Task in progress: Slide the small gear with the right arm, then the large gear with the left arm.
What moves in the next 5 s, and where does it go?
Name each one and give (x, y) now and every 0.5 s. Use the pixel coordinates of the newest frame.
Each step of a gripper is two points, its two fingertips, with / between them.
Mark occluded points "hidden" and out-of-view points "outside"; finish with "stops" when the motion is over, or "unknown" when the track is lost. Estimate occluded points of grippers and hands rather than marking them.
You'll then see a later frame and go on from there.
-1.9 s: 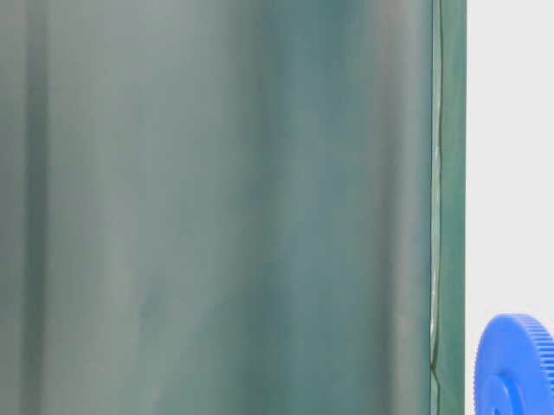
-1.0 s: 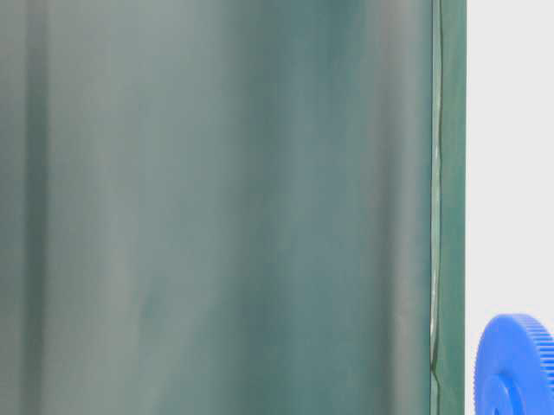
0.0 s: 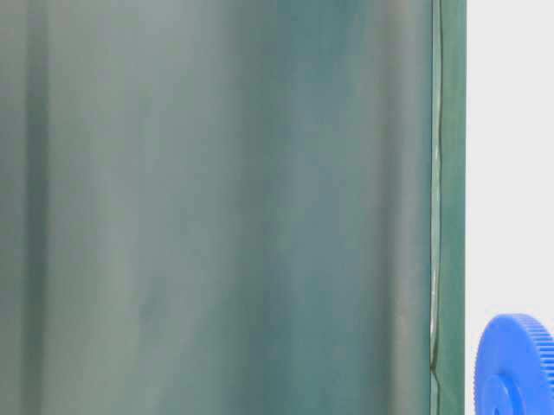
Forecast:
small blue gear: hidden hidden hidden hidden hidden hidden hidden (524, 200) (527, 302) (528, 299) (530, 267)
large blue gear: (518, 399) (518, 399) (518, 399) (518, 399) (518, 399) (518, 399) (518, 399) (519, 405) (519, 413) stops
right gripper: outside outside outside outside outside outside outside (501, 198)/(499, 204) (504, 301)/(501, 308) (505, 297)/(502, 305) (507, 267)/(505, 273)

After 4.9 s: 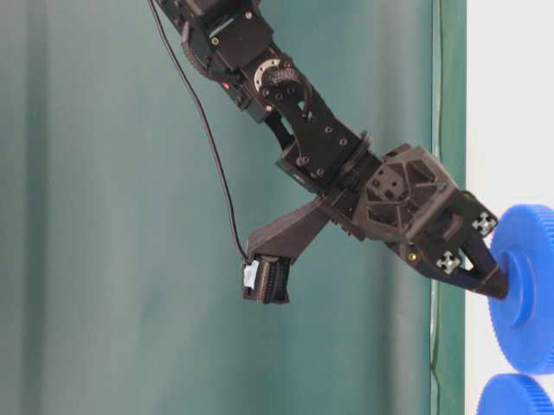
small blue gear: (530, 289) (531, 174) hidden hidden hidden hidden hidden hidden hidden hidden hidden
right gripper: (507, 289)/(505, 296) (508, 172)/(506, 179) outside outside outside outside outside outside outside outside outside

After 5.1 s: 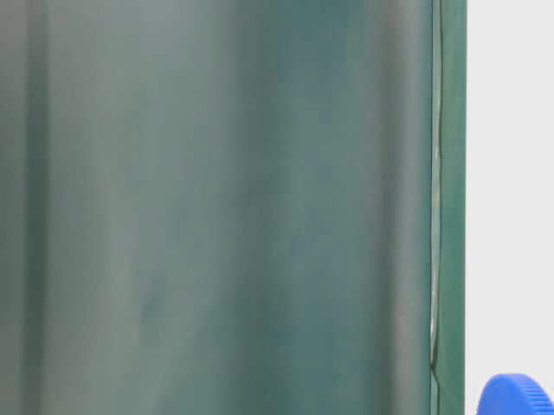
large blue gear: (519, 413) (519, 413) (519, 413) (519, 413) (517, 413) (513, 247) (516, 89) (521, 52) (525, 74) (527, 221) (527, 353)
left gripper: outside outside outside outside outside (481, 202)/(484, 208) (488, 82)/(490, 88) (495, 42)/(497, 48) (500, 62)/(502, 69) (500, 213)/(502, 220) (500, 335)/(502, 343)

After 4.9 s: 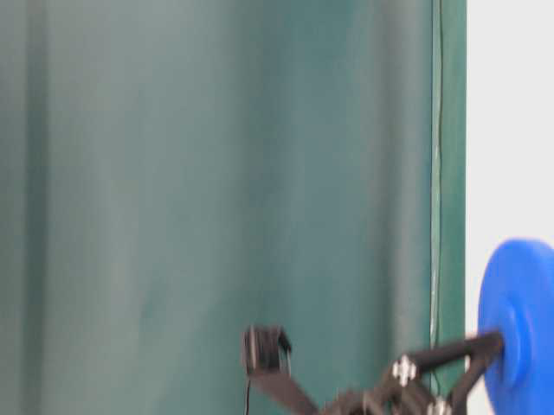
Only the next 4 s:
large blue gear: (528, 339) (522, 413) stops

